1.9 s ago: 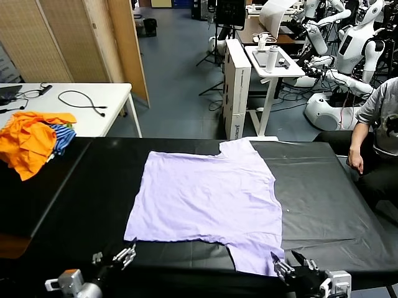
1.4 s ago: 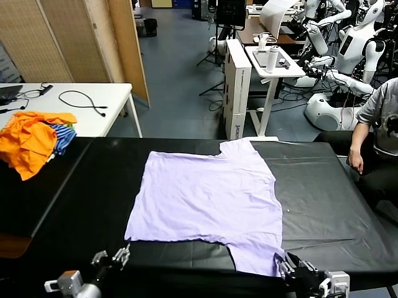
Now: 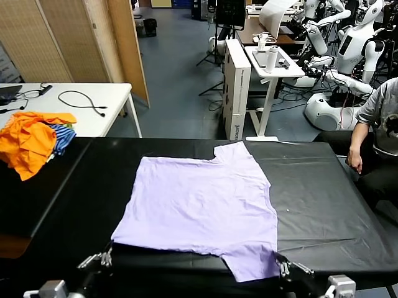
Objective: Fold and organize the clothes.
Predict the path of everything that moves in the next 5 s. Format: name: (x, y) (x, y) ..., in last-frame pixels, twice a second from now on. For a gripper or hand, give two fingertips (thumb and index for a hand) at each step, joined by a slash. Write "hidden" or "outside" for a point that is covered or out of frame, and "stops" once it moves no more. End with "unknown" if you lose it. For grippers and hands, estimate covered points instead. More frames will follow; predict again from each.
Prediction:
lavender T-shirt: (205, 209) (203, 199) (201, 189) (200, 186) (200, 186) (200, 186) (199, 187) (198, 194) (194, 207) (192, 212) (191, 214)
robot's left gripper: (115, 234)/(117, 234) (115, 206)/(118, 206) (123, 196)/(125, 196) (122, 196)/(124, 196) (114, 201)/(136, 199) (114, 211)/(138, 208) (120, 210)/(131, 209) (116, 214)/(119, 214) (109, 242)/(112, 242) (104, 246)/(107, 246) (85, 238)/(114, 236)
robot's right gripper: (272, 229)/(270, 229) (271, 193)/(268, 193) (260, 185)/(258, 185) (261, 187)/(259, 187) (279, 197)/(255, 199) (276, 212)/(252, 217) (266, 215)/(263, 216) (269, 226)/(266, 227) (267, 243)/(264, 243) (270, 253)/(261, 256) (276, 236)/(249, 242)

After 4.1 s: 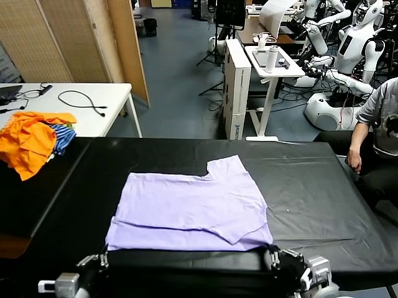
lavender T-shirt: (193, 210) (192, 213) (191, 215) (190, 216) (190, 216) (190, 216) (190, 216) (191, 216) (191, 216) (190, 216) (187, 218)
robot's left gripper: (108, 245)/(110, 245) (103, 246)/(108, 246) (88, 231)/(117, 229) (105, 197)/(129, 193) (116, 177)/(138, 174) (120, 176)/(141, 174) (122, 180)/(140, 179) (131, 181)/(139, 180) (134, 180)/(137, 180) (131, 174)/(134, 174) (122, 175)/(125, 175)
robot's right gripper: (267, 245)/(264, 246) (273, 253)/(258, 258) (274, 225)/(247, 231) (268, 178)/(245, 182) (263, 165)/(242, 168) (260, 167)/(240, 170) (253, 169)/(238, 172) (249, 173)/(242, 174) (246, 174)/(244, 174) (246, 169)/(245, 169) (250, 176)/(248, 177)

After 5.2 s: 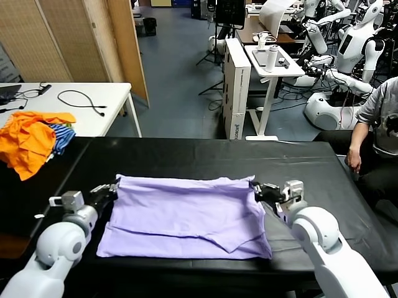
lavender T-shirt: (185, 219) (184, 224) (184, 229) (184, 231) (185, 233) (185, 233) (186, 233) (186, 232) (189, 224) stops
robot's left gripper: (118, 179)/(122, 178) (115, 189)/(118, 188) (114, 202)/(116, 201) (110, 218)/(113, 218) (86, 218)/(114, 214) (99, 204)/(124, 201) (103, 210)/(124, 208) (118, 206)/(121, 206) (121, 196)/(123, 196) (110, 201)/(130, 200) (104, 211)/(126, 206)
robot's right gripper: (252, 184)/(250, 184) (256, 199)/(253, 200) (257, 219)/(255, 220) (256, 221)/(254, 222) (268, 201)/(245, 207) (268, 194)/(245, 196) (261, 198)/(244, 199) (254, 200)/(251, 200) (258, 189)/(256, 189) (273, 189)/(250, 189) (279, 191)/(255, 191)

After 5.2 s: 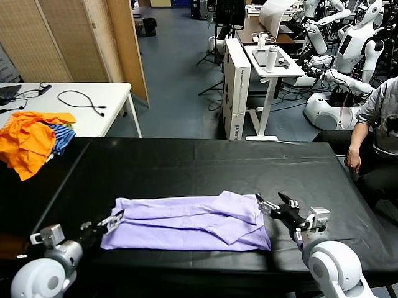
lavender T-shirt: (188, 223) (188, 223) (185, 223) (181, 223) (149, 219) (152, 218) (162, 218) (165, 218) (166, 219) (168, 220) (172, 221)
robot's left gripper: (105, 215)/(126, 210) (107, 221)/(128, 216) (116, 222)/(127, 219) (109, 216)/(112, 215) (62, 201)/(66, 201) (123, 197)/(126, 198) (167, 202)/(170, 202) (178, 203)/(181, 202) (185, 207)/(194, 207) (166, 198)/(191, 199) (148, 199)/(173, 201)
robot's right gripper: (279, 191)/(255, 191) (278, 191)/(255, 192) (277, 192)/(253, 192) (277, 192)/(254, 192) (275, 194)/(252, 194) (277, 198)/(254, 198) (276, 200)/(253, 200) (275, 203)/(251, 202) (264, 199)/(241, 201) (233, 201)/(210, 208) (206, 211)/(188, 218)

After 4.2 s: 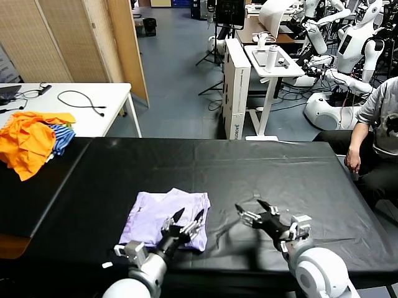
lavender T-shirt: (166, 220) (170, 220) (173, 221) (176, 222) (177, 222) (177, 222) (178, 222) (178, 222) (178, 222) (176, 222) (143, 215)
robot's left gripper: (185, 208)/(206, 209) (152, 196)/(177, 198) (147, 199)/(172, 202) (140, 197)/(165, 199) (129, 202)/(152, 200) (130, 212)/(152, 207) (144, 212)/(148, 211) (144, 212)/(146, 212) (135, 215)/(155, 210) (146, 213)/(151, 212) (121, 204)/(123, 204)
robot's right gripper: (255, 197)/(232, 202) (218, 206)/(196, 213) (200, 213)/(193, 215) (206, 217)/(203, 218) (229, 207)/(206, 212) (237, 201)/(214, 205) stops

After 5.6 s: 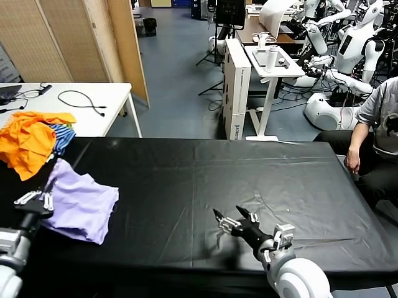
lavender T-shirt: (78, 204) (122, 213) (144, 217) (151, 220) (153, 220) (180, 215) (214, 209) stops
person's hand: (359, 167)/(356, 173) (359, 167)/(356, 173) (358, 167)/(356, 173) (359, 167)/(356, 173) (359, 167)/(356, 173) (359, 167)/(356, 173) (359, 167)/(356, 173) (359, 167)/(357, 173) (359, 167)/(358, 173) (357, 154)/(354, 161) (356, 145)/(350, 151)
robot's left gripper: (52, 179)/(56, 180) (142, 205)/(145, 205) (184, 209)/(187, 209) (160, 198)/(185, 199) (151, 197)/(176, 198) (146, 198)/(171, 199) (144, 199)/(169, 199) (123, 202)/(150, 201) (110, 222)/(138, 221) (107, 234)/(136, 232) unknown
robot's right gripper: (236, 204)/(213, 207) (241, 204)/(218, 206) (234, 207)/(211, 210) (217, 216)/(196, 217) (195, 219)/(183, 221) (214, 211)/(212, 211) (257, 194)/(247, 196) (285, 187)/(259, 190) (298, 208)/(268, 212) (298, 237)/(268, 239) unknown

